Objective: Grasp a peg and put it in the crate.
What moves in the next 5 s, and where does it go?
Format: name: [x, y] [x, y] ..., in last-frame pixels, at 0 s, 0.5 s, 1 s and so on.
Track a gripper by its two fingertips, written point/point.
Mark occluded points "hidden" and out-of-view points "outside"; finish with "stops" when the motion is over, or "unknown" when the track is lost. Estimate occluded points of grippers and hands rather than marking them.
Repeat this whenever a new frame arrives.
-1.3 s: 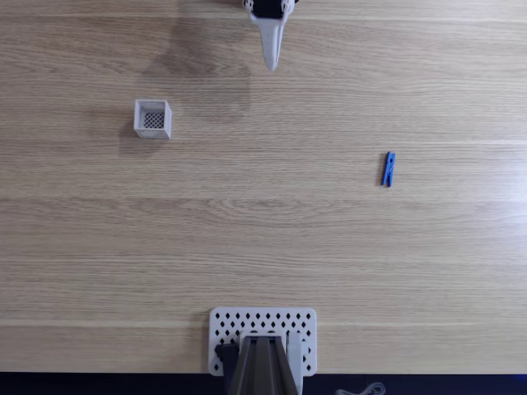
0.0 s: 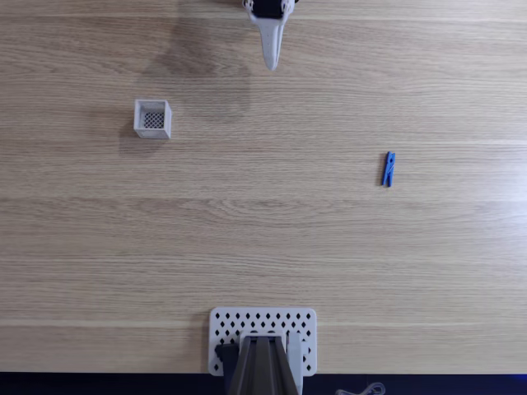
blue clothes peg: [389, 169] [389, 169] [389, 169] [389, 169] [389, 169] [389, 169] hidden hidden hidden [346, 188] [259, 156]
gripper: [275, 69]/[275, 69] [283, 70]/[283, 70] [315, 91]/[315, 91] [341, 110]/[341, 110] [391, 131]/[391, 131] [397, 152]/[412, 151] [375, 162]/[391, 162] [376, 164]/[389, 164] [377, 165]/[381, 165] [366, 185]/[371, 185] [265, 153]/[269, 154]

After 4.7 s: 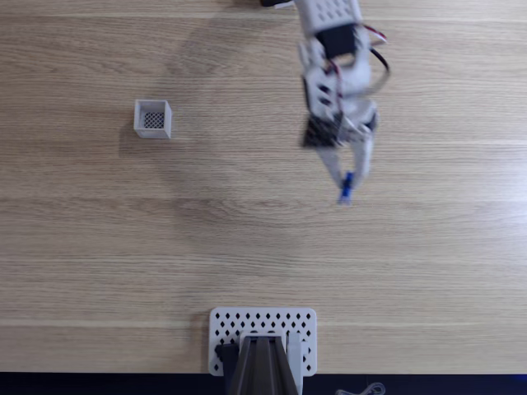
blue clothes peg: [346, 188] [202, 135] [147, 96] [140, 105] [124, 109] [137, 114] [160, 114] stops
gripper: [349, 181]/[354, 181] [211, 131]/[215, 131] [156, 95]/[159, 97] [142, 105]/[144, 107] [135, 109]/[138, 111] [142, 114]/[145, 116] [142, 115]/[157, 125] [183, 119]/[183, 119] [253, 95]/[253, 95] [280, 71]/[280, 71] [277, 70]/[277, 70]

